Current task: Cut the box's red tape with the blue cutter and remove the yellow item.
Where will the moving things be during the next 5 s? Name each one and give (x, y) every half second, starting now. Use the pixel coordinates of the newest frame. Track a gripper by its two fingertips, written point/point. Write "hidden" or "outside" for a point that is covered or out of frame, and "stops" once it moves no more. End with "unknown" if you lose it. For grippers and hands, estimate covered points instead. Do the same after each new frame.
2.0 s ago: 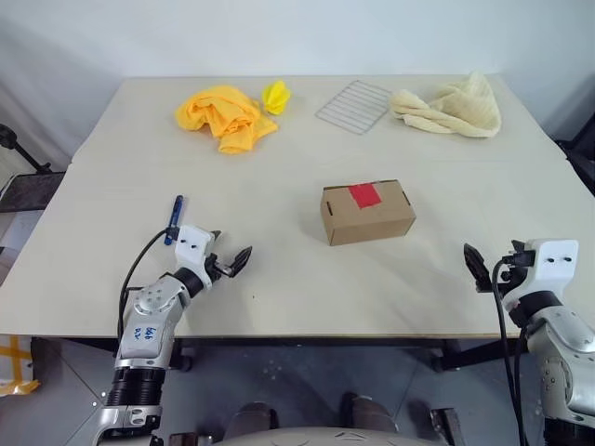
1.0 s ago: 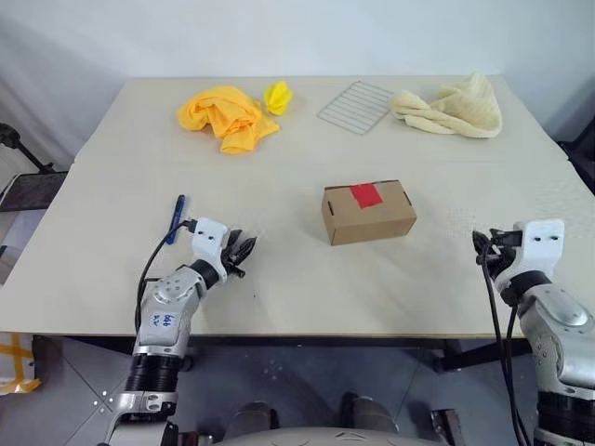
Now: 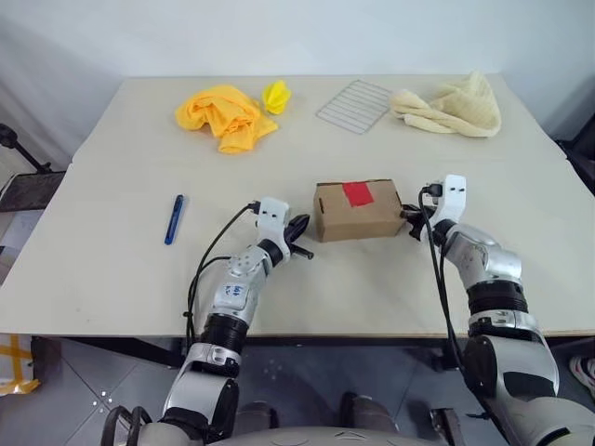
cardboard box with red tape: (359, 210) (363, 224) (367, 239) (369, 247) stops
left gripper: (307, 215)/(310, 216) (312, 220)/(315, 223) (318, 226)/(320, 230) (319, 230)/(321, 234) (314, 231)/(317, 234) (297, 228)/(301, 231) (180, 203)/(223, 214) (131, 205)/(178, 201) (138, 226)/(177, 225) (147, 230)/(172, 229) (157, 233)/(168, 233)
right gripper: (402, 209)/(404, 205) (400, 239)/(403, 235) (399, 269)/(402, 264) (405, 284)/(407, 280) (420, 288)/(422, 284) (440, 285)/(447, 282) (431, 248)/(465, 226) (406, 236)/(436, 211) (399, 242)/(427, 216) stops

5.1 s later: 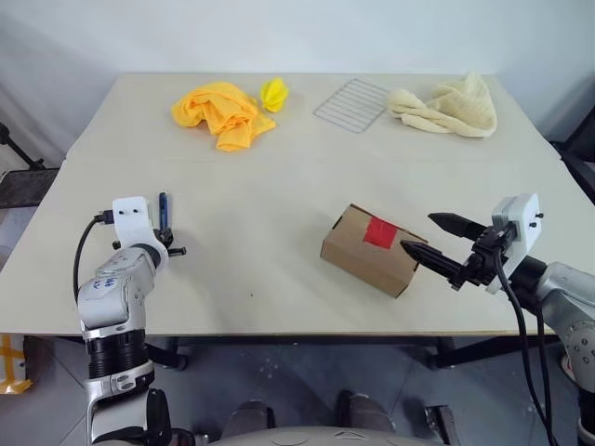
blue cutter: (164, 217) (165, 217) (188, 223) (246, 277) (278, 312) (287, 303) (284, 306) (282, 307) stops
left gripper: (159, 234)/(167, 234) (159, 233)/(166, 233) (178, 237)/(183, 242) (229, 280)/(232, 288) (258, 309)/(258, 319) (264, 300)/(265, 309) (260, 302)/(261, 312) stops
right gripper: (401, 242)/(428, 216) (399, 243)/(426, 217) (398, 245)/(425, 219) (373, 278)/(387, 257) (340, 301)/(341, 295) (310, 304)/(311, 298) (309, 309)/(310, 303) (310, 306)/(311, 300) (312, 303)/(313, 298) (312, 303)/(313, 299) (305, 303)/(306, 298)

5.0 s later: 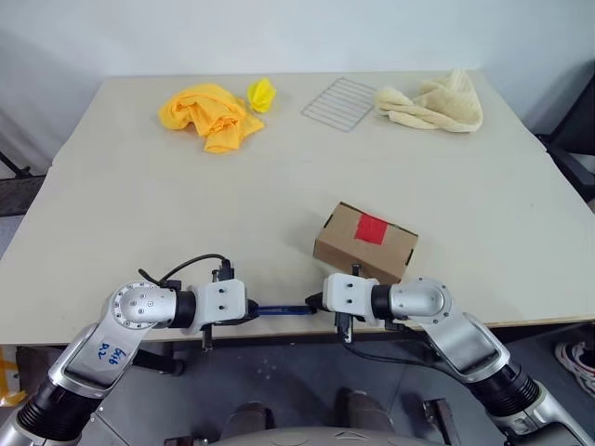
right gripper: (305, 303)/(306, 298) (305, 302)/(306, 297) (305, 315)/(307, 309) (304, 310)/(306, 305) (308, 308)/(310, 304) (304, 308)/(305, 303) (303, 308)/(305, 302) (313, 307)/(315, 303) (301, 307)/(303, 303) (285, 311)/(286, 305) (276, 311)/(276, 304)

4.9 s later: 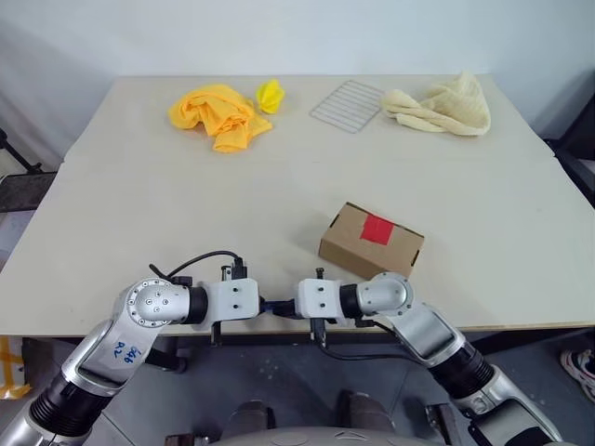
blue cutter: (289, 307) (290, 304) (290, 301) (285, 292) (280, 283) (258, 237) (282, 196) (294, 203) (294, 206) (297, 204) (316, 186)
left gripper: (265, 300)/(266, 310) (267, 299)/(267, 309) (267, 297)/(267, 306) (263, 289)/(264, 298) (259, 281)/(261, 289) (235, 236)/(238, 244) (254, 197)/(258, 207) (266, 205)/(271, 215) (266, 207)/(271, 216) (260, 202)/(270, 218) (233, 176)/(264, 213)
right gripper: (272, 312)/(273, 305) (288, 306)/(289, 301) (296, 302)/(298, 296) (303, 286)/(306, 278) (310, 270)/(313, 259) (324, 235)/(337, 204) (302, 198)/(322, 183) (296, 210)/(317, 194) (298, 206)/(308, 197) (304, 201)/(308, 196) (332, 183)/(336, 178)

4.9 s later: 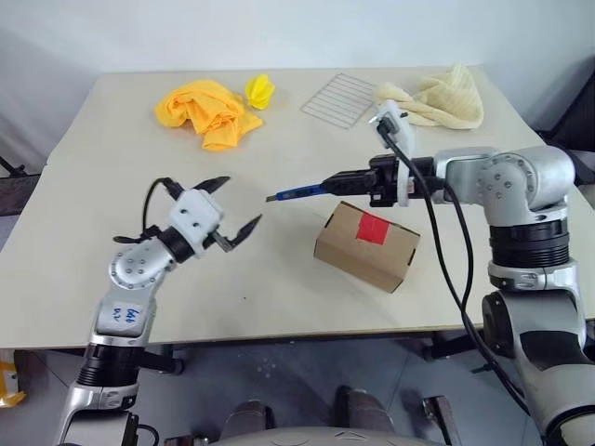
blue cutter: (304, 191) (364, 164) (411, 164) (403, 195) (394, 200) (396, 206) (399, 197) (395, 206) (401, 208) (402, 214) (405, 218)
left gripper: (231, 177)/(262, 214) (244, 174)/(272, 211) (328, 209)/(341, 229) (353, 218)/(356, 221) (355, 227)/(358, 230) stops
right gripper: (320, 188)/(324, 183) (382, 164)/(386, 159) (430, 166)/(434, 159) (419, 197)/(422, 190) (410, 202)/(413, 193) (411, 208)/(413, 199) (415, 199)/(418, 191) (412, 208)/(415, 199) (417, 210)/(420, 202) (418, 215)/(421, 207) (421, 219)/(424, 212)

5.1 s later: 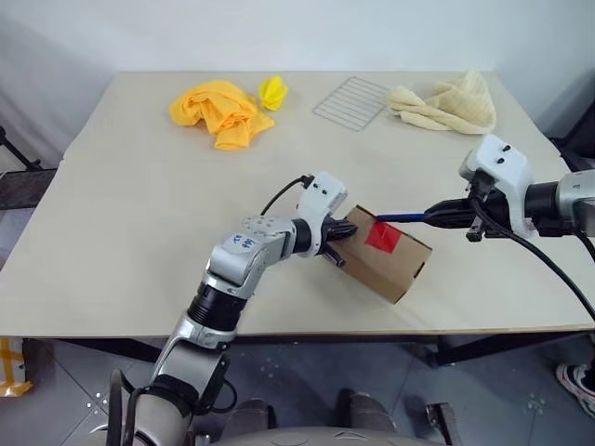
cardboard box with red tape: (378, 254) (381, 256) (383, 256) (384, 259) (382, 260) (382, 260) (382, 260) (379, 259) (362, 256) (367, 258) (367, 258)
blue cutter: (405, 218) (414, 224) (416, 222) (434, 237) (459, 242) (484, 188) (478, 228) (467, 246) (458, 241) (468, 245) (468, 245)
left gripper: (355, 224)/(358, 229) (360, 226)/(363, 230) (362, 226)/(364, 230) (363, 226)/(366, 230) (363, 226)/(365, 230) (363, 225)/(365, 230) (363, 225)/(366, 230) (362, 224)/(364, 228) (330, 200)/(333, 203) (299, 233)/(302, 236) (322, 264)/(324, 267)
right gripper: (422, 220)/(425, 213) (430, 230)/(434, 223) (434, 228)/(438, 219) (457, 246)/(462, 236) (480, 250)/(485, 240) (509, 202)/(519, 191) (484, 248)/(492, 243) (480, 254)/(522, 243) (459, 212)/(501, 188) (417, 226)/(438, 210) (405, 240)/(409, 236)

